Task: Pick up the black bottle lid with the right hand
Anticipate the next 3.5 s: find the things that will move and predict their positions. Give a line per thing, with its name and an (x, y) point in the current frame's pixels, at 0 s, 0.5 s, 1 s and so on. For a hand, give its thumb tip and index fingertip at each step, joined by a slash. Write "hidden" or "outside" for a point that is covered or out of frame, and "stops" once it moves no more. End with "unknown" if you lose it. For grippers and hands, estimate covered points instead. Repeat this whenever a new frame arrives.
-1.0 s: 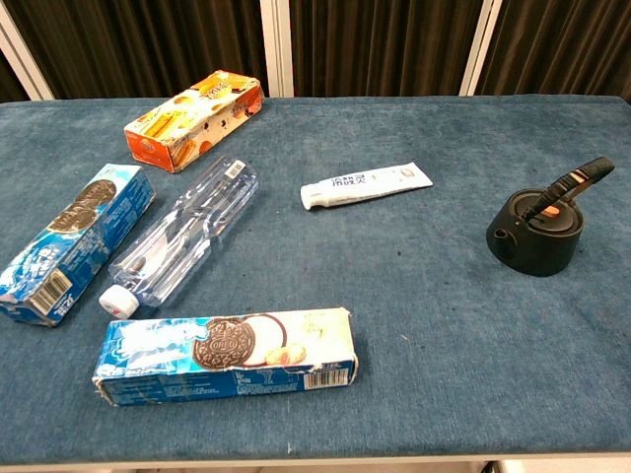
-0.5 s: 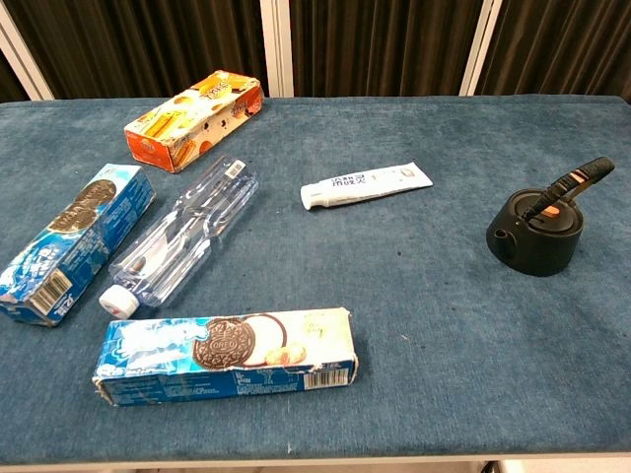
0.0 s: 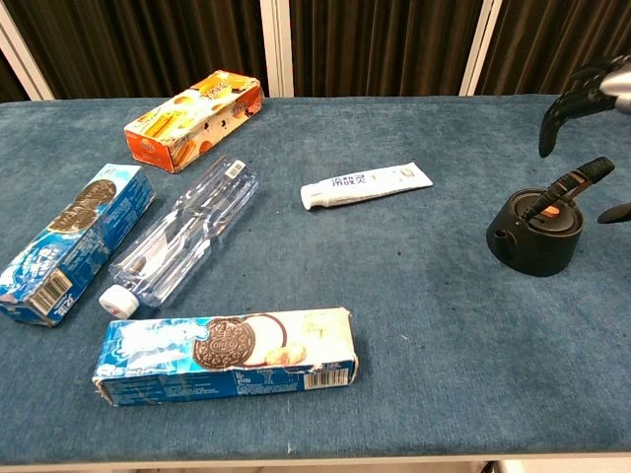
black teapot with handle: (539, 226) (539, 226) (539, 226) (540, 228) (545, 225) (561, 208) (578, 202) (566, 189)
five-fingered robot hand: (599, 220)/(543, 155) (588, 235)/(572, 189) (591, 256)/(592, 215) (590, 265)/(612, 218) (569, 250)/(617, 193) (550, 201)/(623, 154) (562, 165)/(628, 144) (540, 148)/(623, 130)

